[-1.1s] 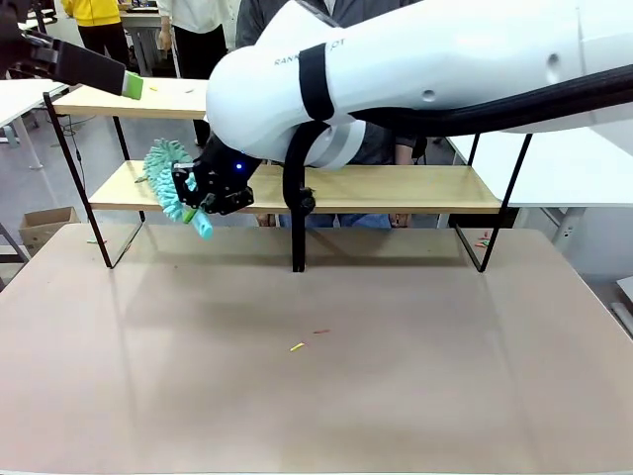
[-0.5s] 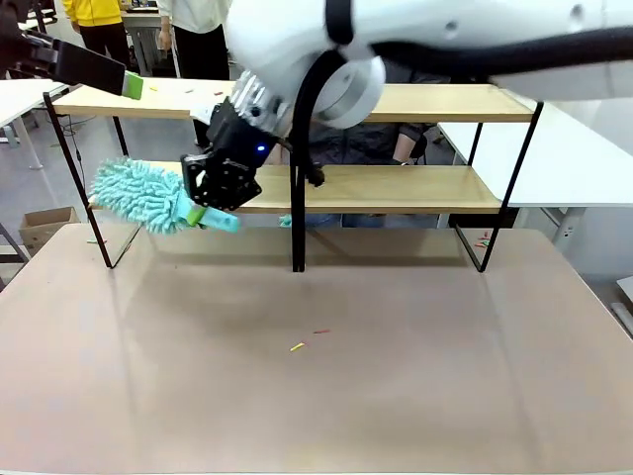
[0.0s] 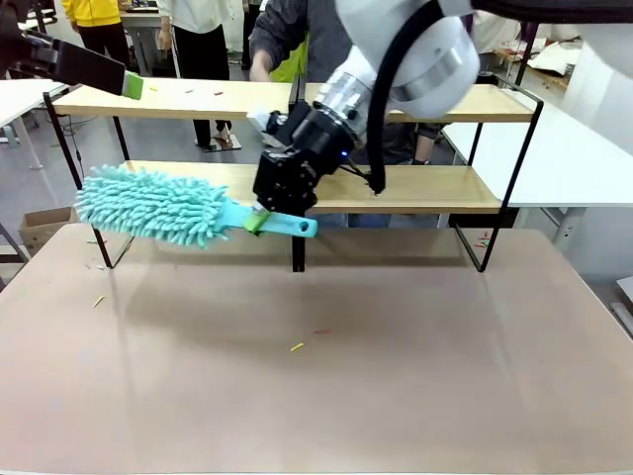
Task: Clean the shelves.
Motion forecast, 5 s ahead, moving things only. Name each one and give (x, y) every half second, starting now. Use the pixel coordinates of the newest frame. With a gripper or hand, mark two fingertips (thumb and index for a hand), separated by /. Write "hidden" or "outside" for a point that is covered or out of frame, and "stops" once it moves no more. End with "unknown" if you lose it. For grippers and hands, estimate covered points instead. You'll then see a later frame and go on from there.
turquoise duster with flat handle: (186, 209) (240, 235) (332, 300) (441, 274) (563, 186) hidden hidden hidden hidden hidden (508, 176)
turquoise fluffy duster: hidden (341, 6) (274, 42) (199, 67) (120, 84) (165, 62) (242, 31) hidden hidden hidden hidden
yellow paper scrap: (152, 88) (152, 88) (152, 88) hidden hidden hidden (79, 339) stops
red paper scrap: (219, 93) (219, 93) (219, 93) hidden hidden hidden (151, 319) stops
hand on the left: (268, 87)/(259, 93) (283, 8)/(273, 16) (243, 17)/(231, 25) (175, 21)/(162, 29) (88, 22)/(74, 29) (120, 32)/(107, 40) (181, 44)/(171, 55) (230, 125)/(222, 134) (276, 223)/(269, 230) (272, 220)/(266, 227) (276, 216)/(271, 224)
hand on the right: outside outside outside outside (397, 210)/(391, 219) (390, 213)/(387, 221) (382, 216)/(383, 225) (383, 218)/(386, 227) (386, 221)/(392, 229) (388, 217)/(386, 226) (388, 210)/(384, 217)
robot's left gripper: (135, 88)/(74, 66) (135, 88)/(74, 66) (135, 88)/(74, 66) (135, 88)/(74, 66) (135, 88)/(74, 65) (135, 88)/(74, 66) (135, 88)/(74, 66) (135, 88)/(74, 66) (135, 88)/(74, 66) (140, 89)/(80, 68) (166, 182)/(143, 197)
robot's right gripper: (252, 233)/(248, 230) (317, 264)/(314, 261) (459, 364)/(457, 362) (483, 374)/(481, 372) outside outside outside outside outside outside outside

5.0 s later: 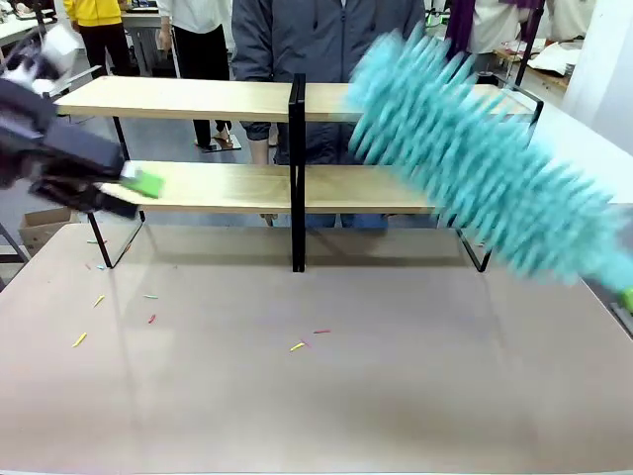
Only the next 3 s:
turquoise duster with flat handle: (508, 176) (431, 312) (415, 291) (423, 307) (429, 320) stops
hand on the left: (276, 216)/(271, 224) (294, 210)/(288, 217) (311, 208)/(306, 217) stops
hand on the right: (388, 210)/(384, 217) (399, 209)/(393, 217) (412, 211)/(407, 220) (415, 213)/(410, 222) stops
robot's left gripper: (166, 182)/(143, 197) (64, 180)/(83, 234) (112, 237)/(119, 287) (88, 213)/(101, 265) stops
robot's right gripper: outside (529, 323)/(532, 329) (499, 307)/(501, 312) (509, 297)/(518, 326) (582, 304)/(606, 325) outside (613, 323)/(624, 266)

